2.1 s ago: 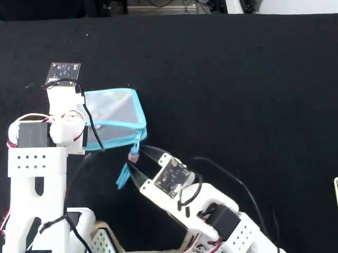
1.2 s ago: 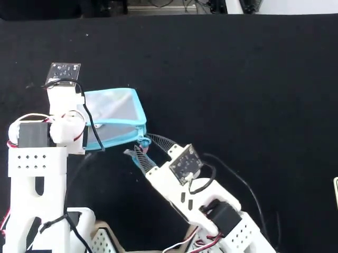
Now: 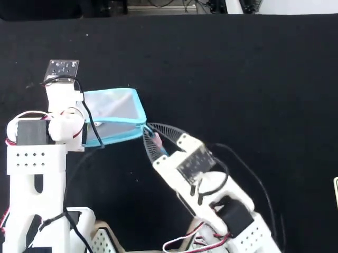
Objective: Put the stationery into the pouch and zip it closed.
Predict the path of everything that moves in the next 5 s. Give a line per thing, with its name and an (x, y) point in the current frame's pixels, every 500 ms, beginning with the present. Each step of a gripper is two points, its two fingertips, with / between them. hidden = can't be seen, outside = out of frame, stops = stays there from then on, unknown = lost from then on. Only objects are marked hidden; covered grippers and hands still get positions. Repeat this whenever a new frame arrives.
blue-trimmed mesh zipper pouch: (111, 117) (113, 130) (115, 142) stops
left gripper: (74, 124)/(87, 125) (56, 113)/(74, 120) (37, 102)/(62, 115) (50, 118)/(75, 128) (72, 140)/(95, 145) (81, 149)/(104, 151) (81, 149)/(104, 152) (81, 149)/(105, 152) (73, 148)/(97, 150) (59, 149)/(82, 149) (51, 150)/(73, 148)
right gripper: (143, 127)/(146, 123) (142, 124)/(146, 120) (141, 121)/(145, 116) (146, 139)/(151, 133) (152, 161)/(158, 155) (155, 170)/(163, 164) (156, 171)/(165, 164) (168, 166)/(177, 157) (163, 176)/(170, 163) (158, 179)/(162, 162) (155, 180)/(156, 162)

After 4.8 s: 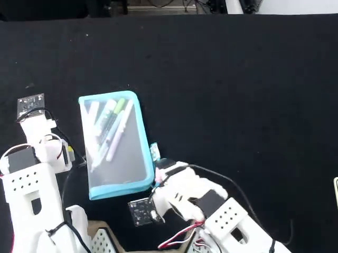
blue-trimmed mesh zipper pouch: (116, 145) (116, 145) (116, 145) (116, 145) (116, 145) (116, 145) (116, 145) (116, 145) (116, 145) (116, 139) (114, 127)
left gripper: (51, 150)/(73, 148) (51, 150)/(73, 148) (51, 150)/(73, 148) (51, 150)/(73, 148) (51, 150)/(73, 148) (51, 150)/(73, 148) (51, 150)/(73, 148) (51, 150)/(73, 148) (51, 150)/(73, 148) (60, 149)/(83, 150) (62, 147)/(86, 148)
right gripper: (155, 180)/(157, 161) (155, 181)/(153, 165) (158, 184)/(160, 174) (163, 189)/(165, 179) (164, 190)/(166, 180) (164, 189)/(165, 179) (163, 188)/(164, 179) (160, 187)/(161, 181) (160, 186)/(161, 182) (158, 162)/(160, 159) (150, 135)/(152, 132)

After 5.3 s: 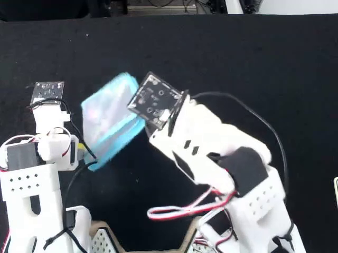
blue-trimmed mesh zipper pouch: (112, 119) (111, 123) (115, 121) (128, 128) (122, 129) (122, 136) (125, 144) (130, 150) (135, 167) (133, 166) (139, 171)
left gripper: (60, 145)/(84, 146) (53, 147)/(78, 147) (64, 145)/(88, 147) (77, 144)/(100, 150) (74, 147)/(98, 153) (58, 148)/(83, 154) (50, 147)/(76, 154) (57, 144)/(87, 156) (69, 143)/(96, 161) (84, 151)/(111, 176) (92, 153)/(119, 180)
right gripper: (143, 117)/(145, 113) (126, 95)/(130, 89) (119, 79)/(125, 71) (113, 73)/(122, 63) (104, 102)/(111, 91) (112, 124)/(118, 113) (123, 140)/(129, 129) (133, 153)/(139, 142) (134, 164)/(138, 152) (133, 161)/(137, 149) (140, 165)/(145, 153)

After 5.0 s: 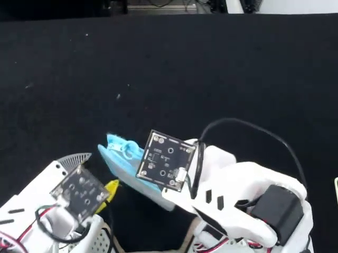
blue-trimmed mesh zipper pouch: (139, 171) (131, 160) (126, 158) (125, 157) (124, 157) (121, 155) (119, 153) (119, 153) (129, 156) (140, 171) (143, 175)
left gripper: (92, 153)/(119, 180) (92, 154)/(119, 179) (88, 154)/(115, 177) (88, 154)/(114, 175) (90, 150)/(115, 171) (91, 149)/(116, 170) (91, 149)/(116, 169) (91, 149)/(116, 170) (91, 149)/(116, 170) (72, 147)/(105, 167) (70, 141)/(99, 164)
right gripper: (140, 165)/(145, 153) (136, 153)/(141, 142) (131, 152)/(135, 141) (128, 149)/(132, 137) (124, 141)/(129, 129) (120, 142)/(128, 125) (118, 147)/(124, 132) (111, 143)/(118, 130) (123, 148)/(129, 135) (142, 166)/(146, 153) (147, 171)/(152, 158)

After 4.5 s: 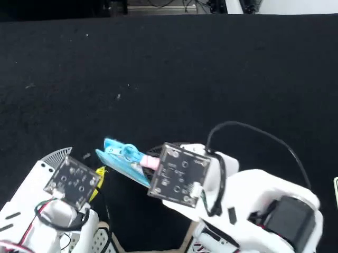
blue-trimmed mesh zipper pouch: (140, 171) (143, 175) (149, 179) (153, 184) (154, 185) (154, 184) (153, 183) (155, 183) (159, 183) (152, 179) (150, 178)
left gripper: (72, 147)/(105, 167) (70, 141)/(99, 164) (70, 139)/(101, 161) (67, 126)/(103, 143) (78, 137)/(112, 154) (77, 147)/(112, 166) (72, 155)/(109, 176) (80, 164)/(114, 190) (103, 172)/(127, 204) (82, 172)/(115, 199) (103, 164)/(130, 192)
right gripper: (142, 166)/(146, 153) (147, 171)/(152, 158) (155, 179)/(159, 165) (162, 185)/(166, 171) (162, 185)/(166, 169) (160, 183)/(163, 167) (157, 181)/(161, 166) (156, 179)/(159, 164) (156, 179)/(159, 164) (153, 177)/(158, 162) (151, 176)/(156, 160)

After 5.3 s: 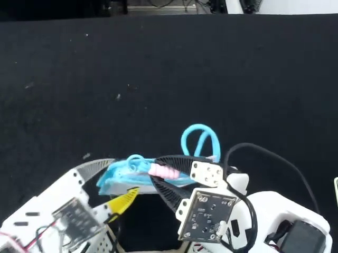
blue-trimmed mesh zipper pouch: (149, 177) (136, 150) (139, 153) (136, 153) (134, 154) (133, 155) (132, 155) (132, 155) (132, 155) (129, 153) (128, 152)
left gripper: (115, 159)/(139, 188) (116, 160)/(124, 165) (118, 162)/(123, 173) (117, 164)/(122, 177) (114, 165)/(120, 177) (110, 166)/(118, 174) (109, 167)/(117, 176) stops
right gripper: (150, 175)/(155, 160) (151, 176)/(155, 159) (158, 173)/(162, 158) (166, 157)/(173, 140) (175, 149)/(183, 129) (184, 147)/(190, 126) (151, 162)/(164, 136) (140, 155)/(155, 128) (138, 163)/(152, 136) (131, 159)/(147, 134) (124, 167)/(139, 141)

